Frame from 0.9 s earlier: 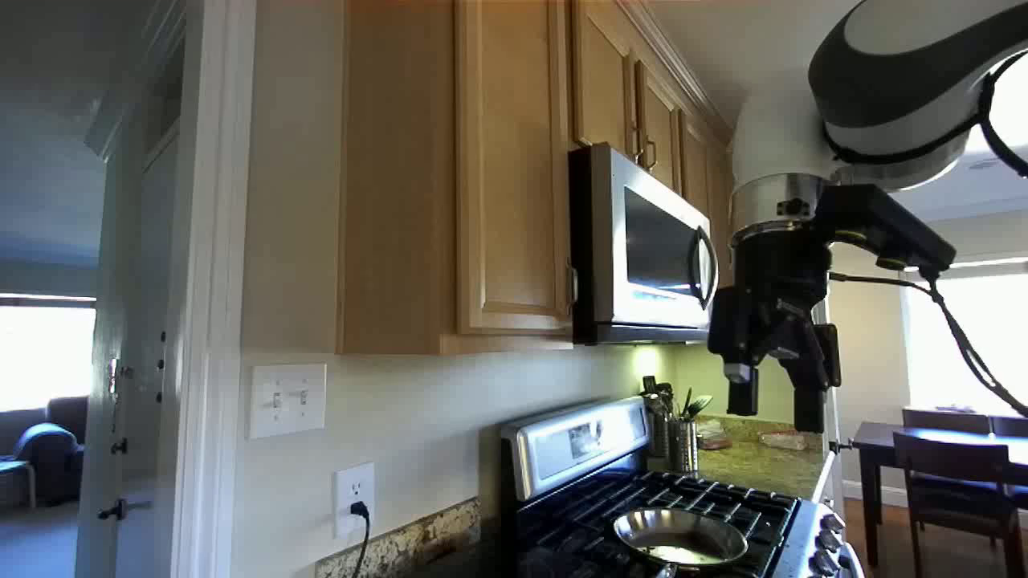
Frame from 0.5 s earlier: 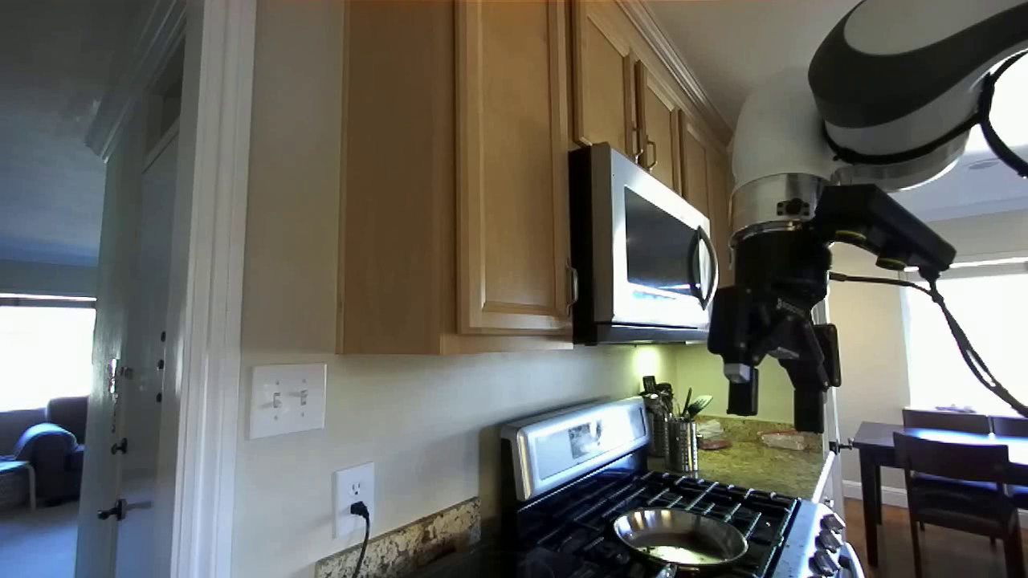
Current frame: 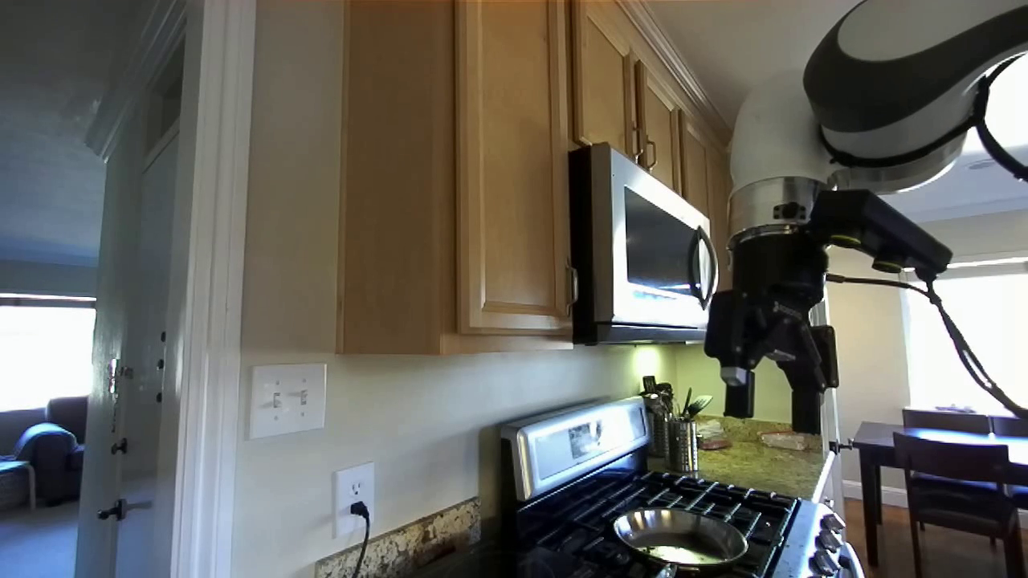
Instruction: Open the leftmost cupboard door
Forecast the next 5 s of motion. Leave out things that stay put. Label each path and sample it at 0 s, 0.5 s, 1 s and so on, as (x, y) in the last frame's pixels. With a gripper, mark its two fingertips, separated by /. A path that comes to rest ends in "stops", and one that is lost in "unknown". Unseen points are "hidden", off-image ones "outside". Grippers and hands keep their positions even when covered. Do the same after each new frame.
gripper: (802, 432)/(740, 419) (737, 405)/(681, 398) (693, 364)/(653, 364) (684, 347)/(644, 347) (684, 348)/(644, 347) (666, 325)/(633, 325) (632, 310)/(605, 312) (609, 296)/(585, 301) (594, 292)/(572, 298) (581, 296)/(562, 301) (577, 293)/(568, 296)

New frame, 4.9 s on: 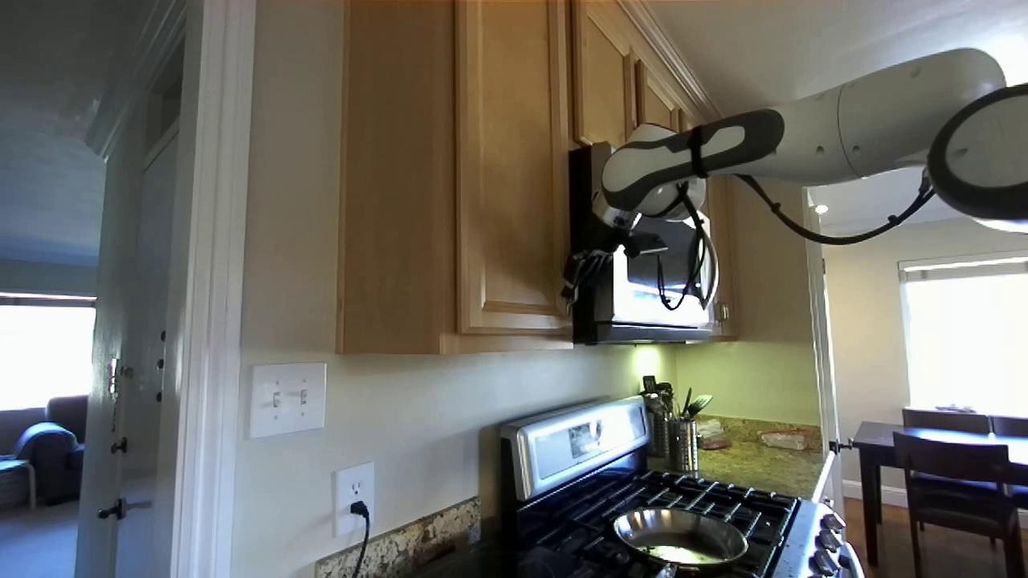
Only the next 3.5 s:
wooden cupboard door with metal handle: (516, 165) (518, 165) (525, 165) (540, 165) (554, 164) (545, 164) (528, 164) (537, 164)
gripper: (577, 294)/(567, 297) (575, 294)/(570, 296) (589, 294)/(585, 295) (627, 290)/(626, 292) (669, 280)/(675, 284) (702, 280)/(742, 285) (709, 308)/(726, 314) (716, 363)/(705, 371)

